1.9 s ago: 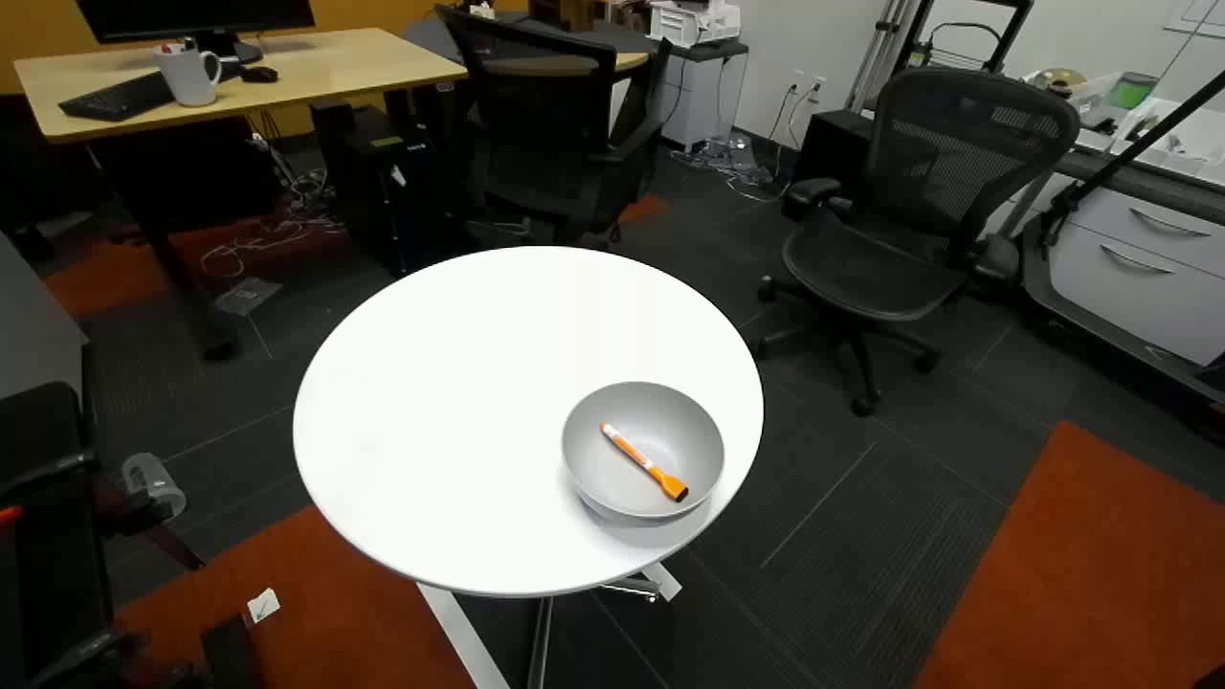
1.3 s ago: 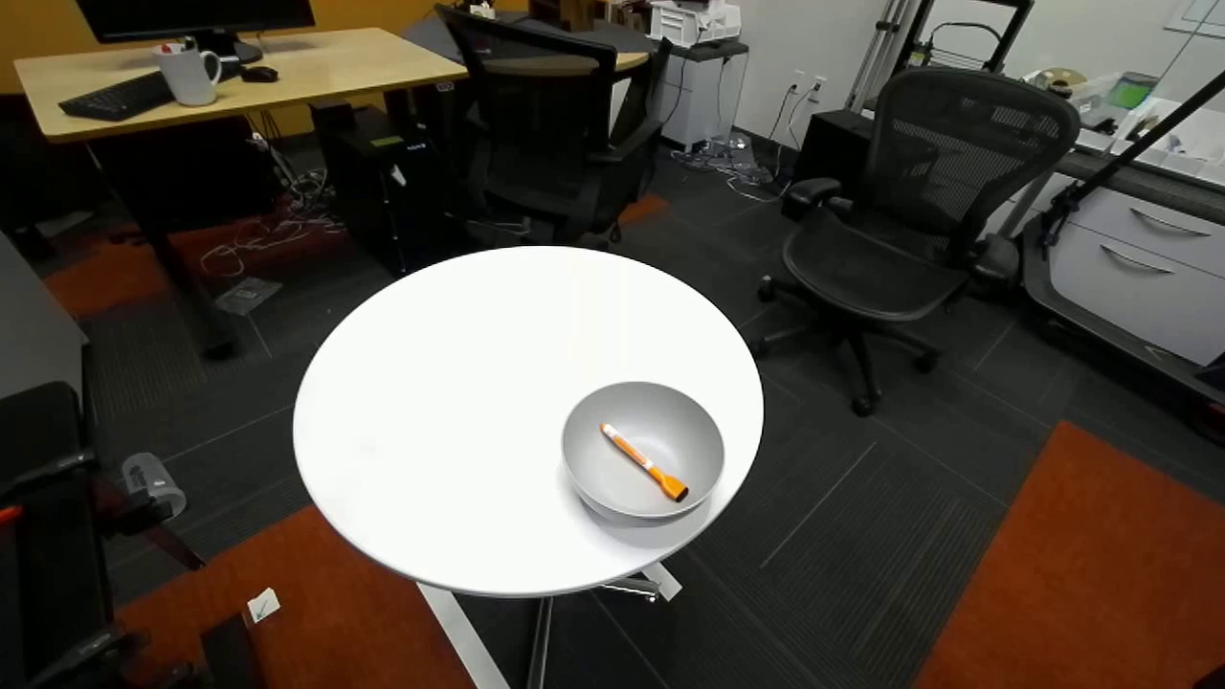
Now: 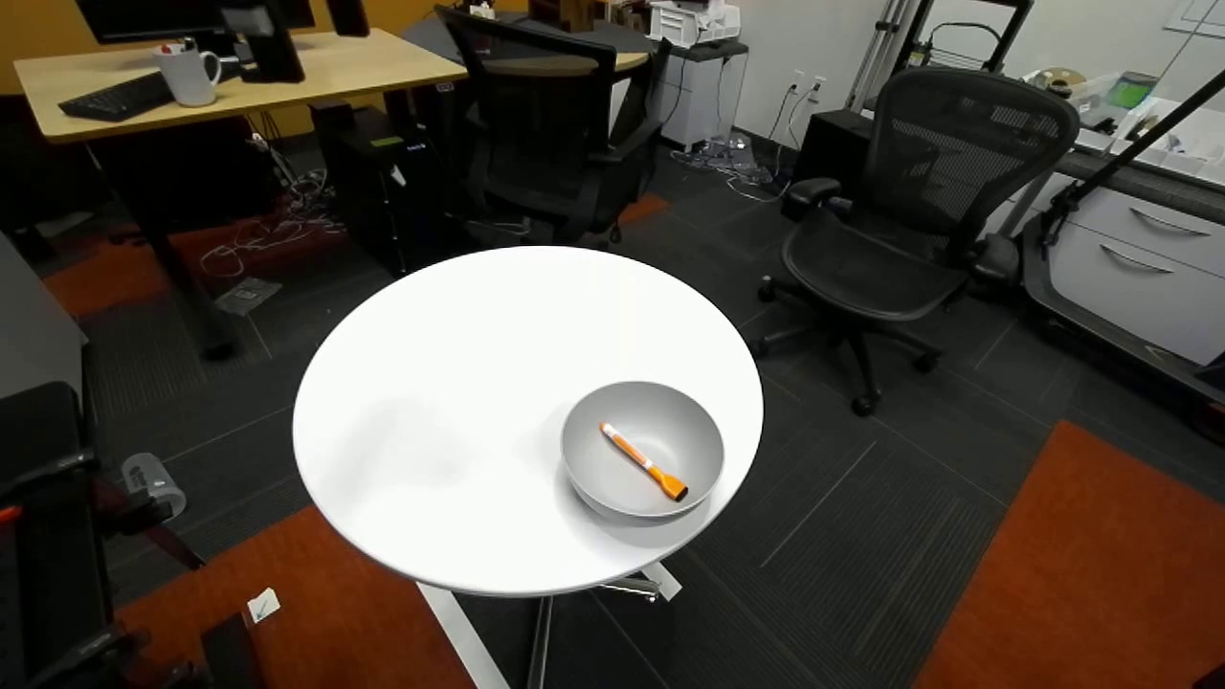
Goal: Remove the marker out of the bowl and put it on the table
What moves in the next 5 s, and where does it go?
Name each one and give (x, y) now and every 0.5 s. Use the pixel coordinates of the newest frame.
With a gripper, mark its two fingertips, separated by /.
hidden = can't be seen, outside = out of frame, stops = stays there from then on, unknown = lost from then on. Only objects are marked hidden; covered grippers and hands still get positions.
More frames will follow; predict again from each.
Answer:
gripper: (297, 77)/(356, 34) (396, 155)/(472, 114) (442, 233)/(528, 198) (472, 287)/(567, 258) (475, 290)/(573, 262) (486, 301)/(583, 274) (544, 345)/(635, 323) (590, 386)/(670, 362) (616, 426)/(691, 401) (632, 442)/(703, 417) (631, 453)/(699, 429)

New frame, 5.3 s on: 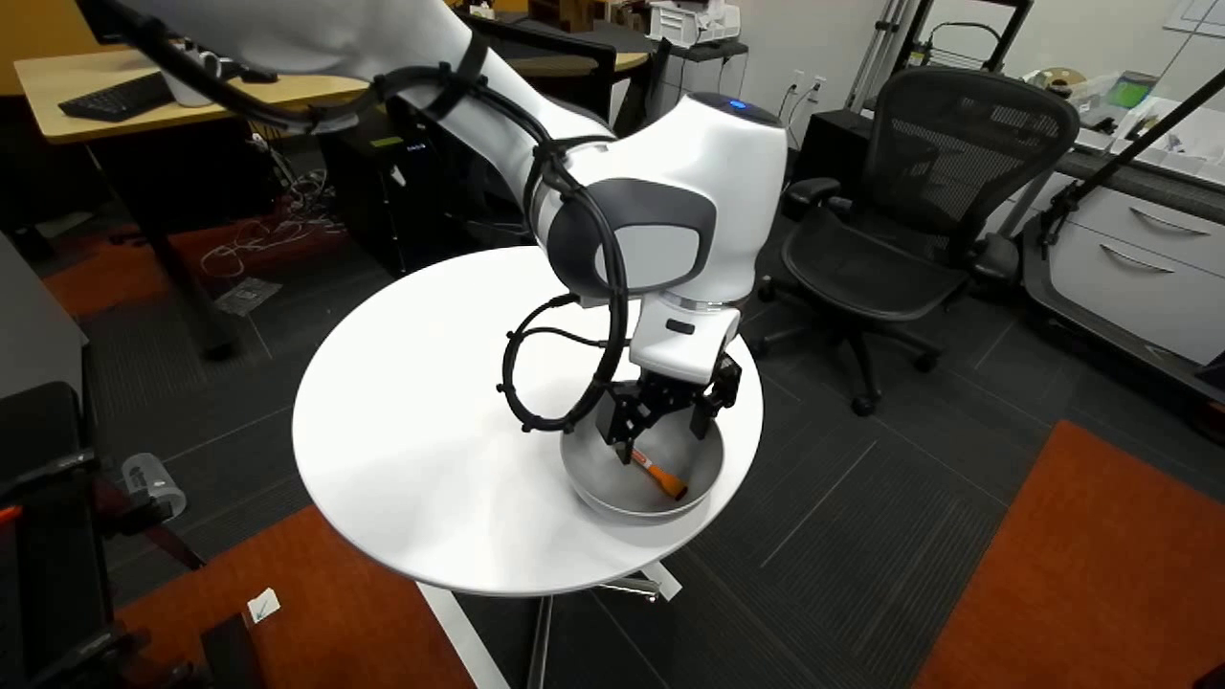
orange marker: (645, 463) (645, 463) (645, 463) (645, 463) (645, 463) (644, 463) (643, 461) (644, 453) (645, 445) (600, 380) (547, 306)
gripper: (628, 458)/(694, 434) (624, 457)/(691, 436) (616, 463)/(682, 443) (615, 462)/(682, 443) (614, 465)/(682, 446) (592, 482)/(661, 464) (612, 478)/(649, 469) (630, 475)/(639, 473) (639, 449)/(649, 446) (605, 389)/(615, 385) (547, 316)/(556, 311)

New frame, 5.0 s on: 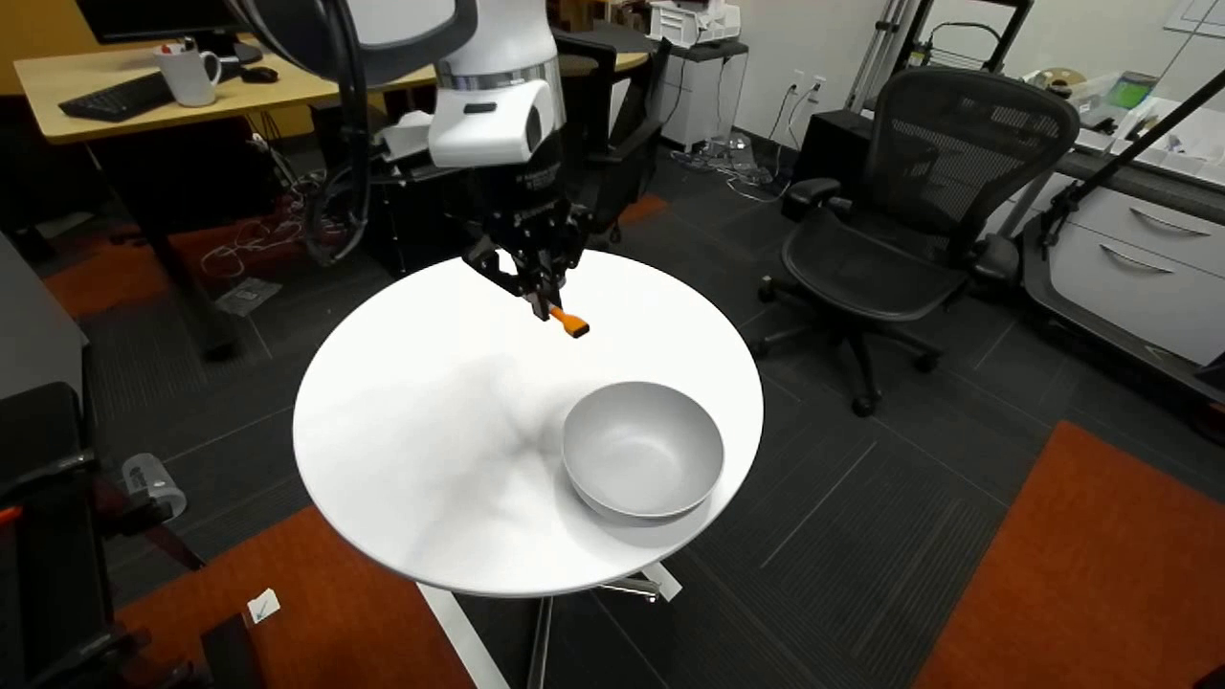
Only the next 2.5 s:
orange marker: (547, 306) (504, 294) (489, 346) (495, 401) (503, 416) (503, 415)
gripper: (547, 316)/(556, 311) (496, 288)/(503, 284) (479, 354)/(487, 350) (485, 402)/(499, 396) (477, 396)/(527, 372) (476, 389)/(538, 359)

